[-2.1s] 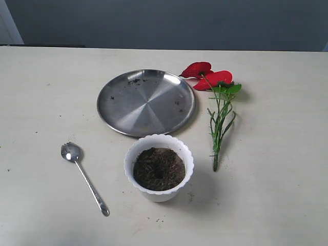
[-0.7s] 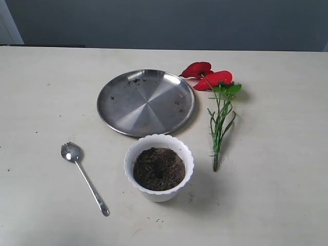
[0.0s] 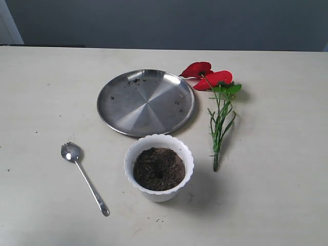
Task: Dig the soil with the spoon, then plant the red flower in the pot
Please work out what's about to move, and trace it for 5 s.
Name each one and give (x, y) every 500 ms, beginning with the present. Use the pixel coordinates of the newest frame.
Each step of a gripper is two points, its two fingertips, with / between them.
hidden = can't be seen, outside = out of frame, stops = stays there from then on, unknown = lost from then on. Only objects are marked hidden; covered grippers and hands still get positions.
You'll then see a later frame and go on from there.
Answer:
metal spoon: (84, 176) (84, 176) (84, 176) (84, 176) (84, 176) (77, 179) (66, 184) (47, 135) (84, 89) (148, 87) (217, 136)
robot's right gripper: outside (162, 56)/(162, 56) (76, 206)/(87, 184) (72, 192)/(84, 173) (79, 202)/(101, 177) (93, 193)/(97, 188) (83, 200)/(86, 197) (58, 147)/(60, 144) (122, 87)/(123, 84) (179, 105)/(180, 100) (240, 119)/(238, 115)

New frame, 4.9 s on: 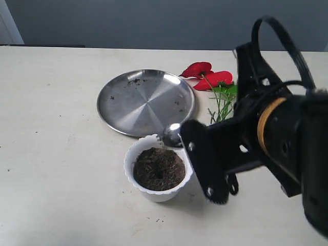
metal spoon: (218, 135) (212, 140) (208, 145) (207, 150) (206, 155) (201, 149) (203, 153) (199, 151) (196, 131) (194, 66) (165, 53)
robot's right gripper: (247, 115)/(245, 111) (233, 132)/(230, 129) (213, 137)/(210, 134) (211, 138)/(208, 135) (225, 154)/(223, 151) (219, 143)/(216, 140) (217, 140)/(214, 137) (216, 146)/(214, 143) (222, 140)/(220, 136) (229, 71)/(231, 67) (181, 76)/(182, 74)

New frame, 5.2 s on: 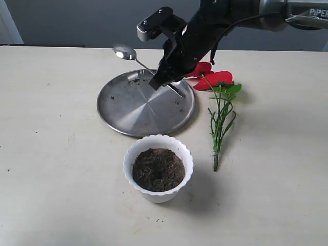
metal spoon: (148, 69) (146, 96) (146, 101) stops
red flower with green stems: (216, 103) (216, 103) (216, 103) (216, 103) (216, 105) (216, 107) (215, 108) (214, 108) (214, 84) (211, 37) (195, 38)
robot's right gripper: (162, 82)/(164, 81) (161, 106)/(163, 104) (155, 108)/(168, 99) (202, 100)/(215, 96) (201, 104)/(229, 101) (205, 114)/(231, 113) (205, 124)/(232, 123) (224, 126)/(227, 125) (228, 110)/(232, 109) (205, 26)/(209, 25) (193, 55)/(197, 53)

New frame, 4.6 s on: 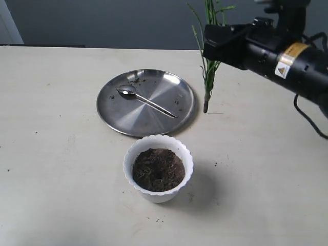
red flower with green stems: (210, 28) (191, 41) (150, 65) (131, 78) (126, 84) (123, 87) (123, 85) (122, 86) (81, 111) (67, 119) (71, 114)
robot's right gripper: (210, 29)/(215, 29) (188, 64)/(191, 62) (156, 107)/(159, 104) (145, 116)/(148, 112) (142, 123)/(144, 120) (141, 128)/(143, 125) (140, 129)/(143, 127) (140, 130)/(142, 128) (138, 156)/(147, 146) (137, 157)/(147, 146) (142, 152)/(153, 140)

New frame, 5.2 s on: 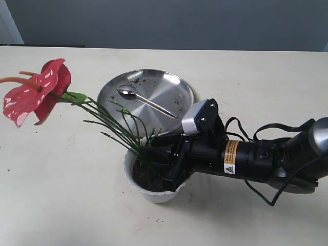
red flower with green stems: (75, 111) (69, 118) (68, 117) (67, 122) stops
robot's right gripper: (143, 152)/(153, 140) (141, 155)/(155, 138) (141, 150)/(156, 133) (153, 153)/(168, 134) (188, 143)/(190, 142) (263, 96)/(263, 96) (311, 85)/(311, 85) outside outside outside outside

